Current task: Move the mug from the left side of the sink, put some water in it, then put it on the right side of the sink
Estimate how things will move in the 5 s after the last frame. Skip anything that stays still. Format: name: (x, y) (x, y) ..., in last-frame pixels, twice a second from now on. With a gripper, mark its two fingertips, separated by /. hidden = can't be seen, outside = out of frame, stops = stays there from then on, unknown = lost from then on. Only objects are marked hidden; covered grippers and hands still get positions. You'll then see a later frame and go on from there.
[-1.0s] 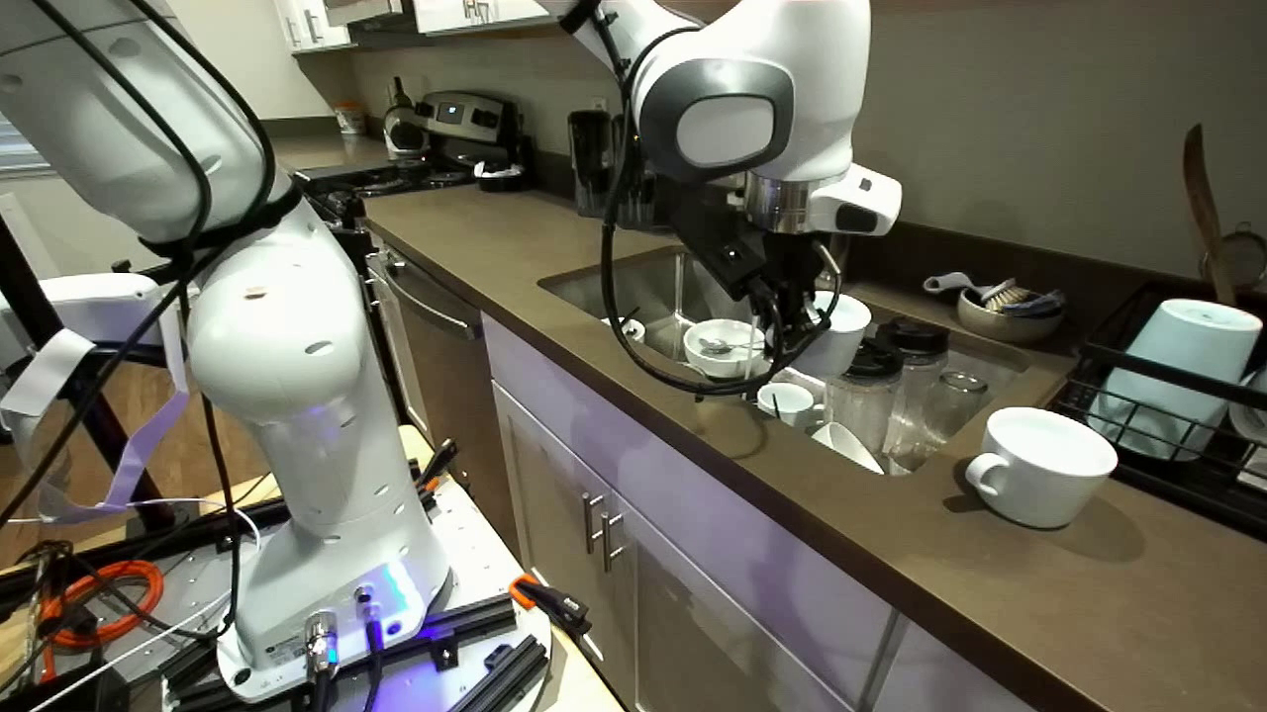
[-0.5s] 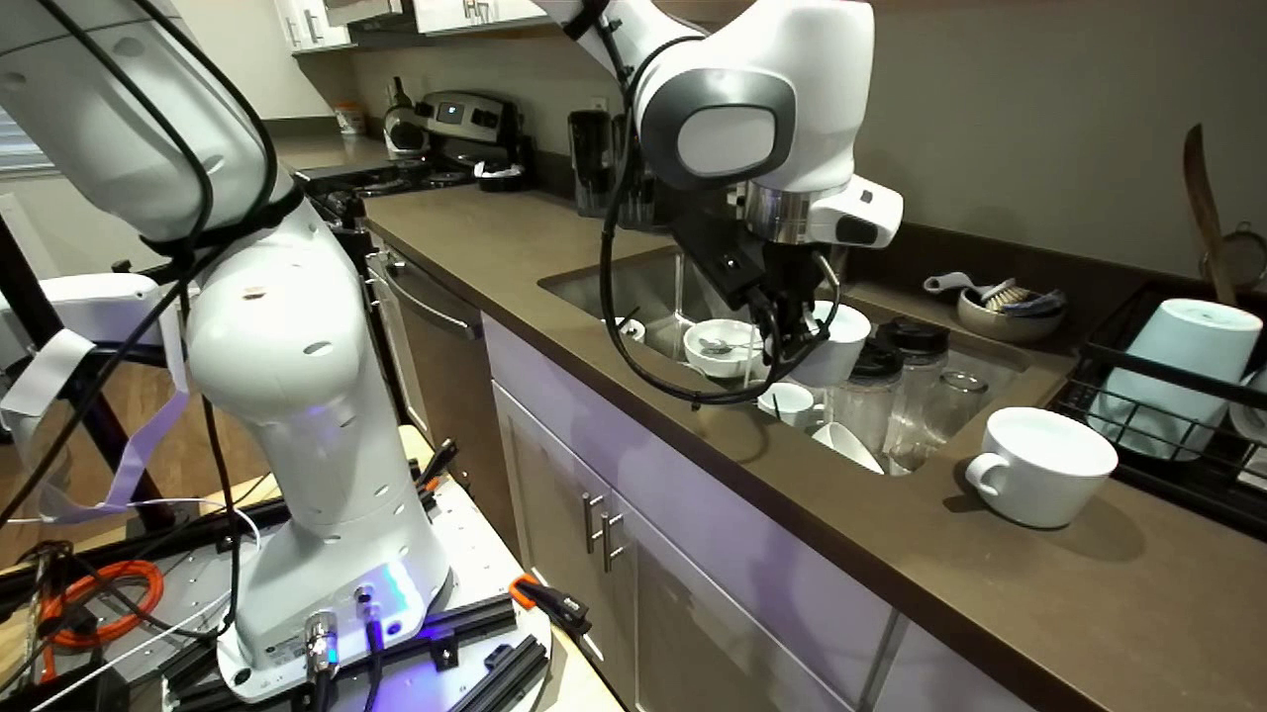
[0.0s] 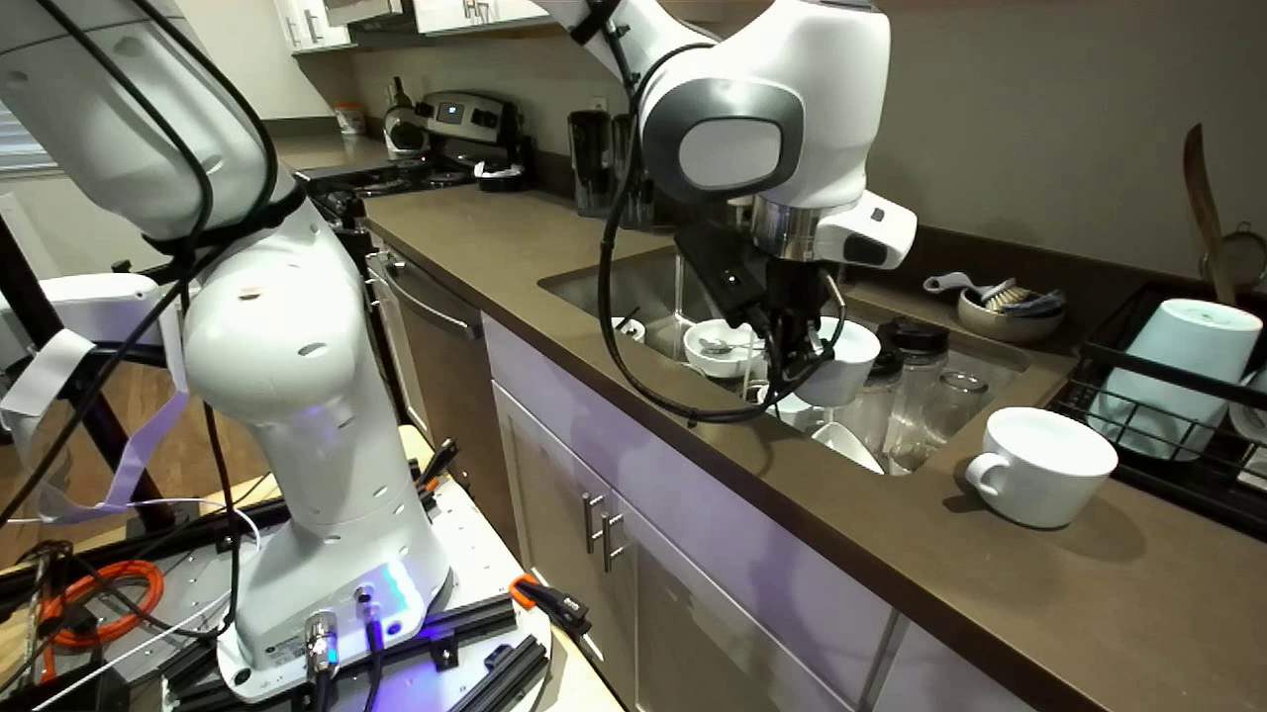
white mug: (833, 362) (854, 369) (881, 383) (909, 397) (936, 411) (947, 428) (962, 435) (978, 444) (991, 455) (991, 457) (977, 450)
white mug: (1043, 467) (1043, 467) (1043, 467) (1043, 467) (1043, 467) (1060, 471) (1075, 477) (1098, 482) (1118, 487) stops
gripper: (783, 390)/(777, 381) (799, 400)/(793, 390) (827, 396)/(821, 386) (851, 417)/(844, 406) (868, 435)/(862, 424) (877, 451)/(871, 440) (890, 457)/(883, 445) (905, 462)/(899, 450) (920, 476)/(914, 463) (916, 473)/(910, 461) (908, 470)/(901, 458)

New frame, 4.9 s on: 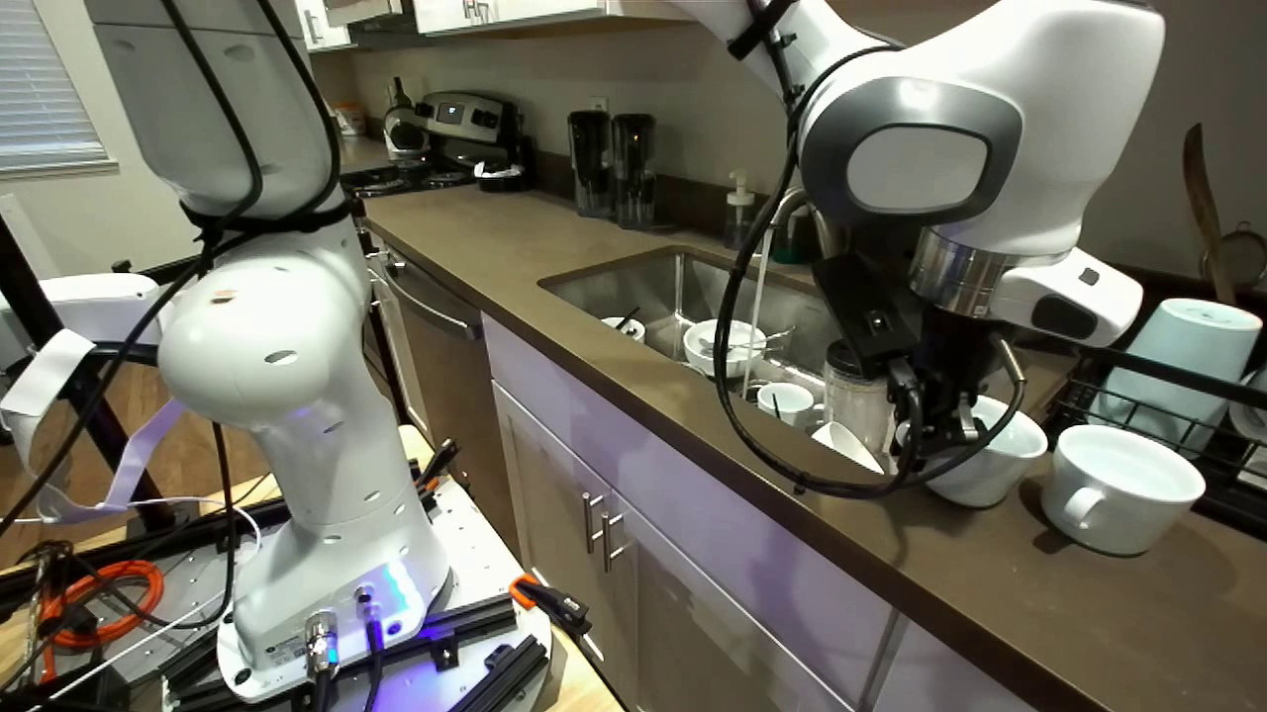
white mug: (978, 451) (976, 445) (998, 441) (1028, 461) (1041, 471) (1025, 459) (1014, 449) (1001, 449) stops
white mug: (1122, 489) (1123, 489) (1126, 490) (1164, 503) (1184, 512) stops
gripper: (908, 470)/(902, 458) (906, 464)/(899, 453) (928, 462)/(920, 450) (955, 481)/(947, 469) (967, 493)/(959, 481) (952, 478)/(944, 466) (946, 471)/(937, 459) (934, 470)/(924, 455) (930, 467)/(902, 424) (918, 439)/(871, 386) (879, 374)/(832, 336)

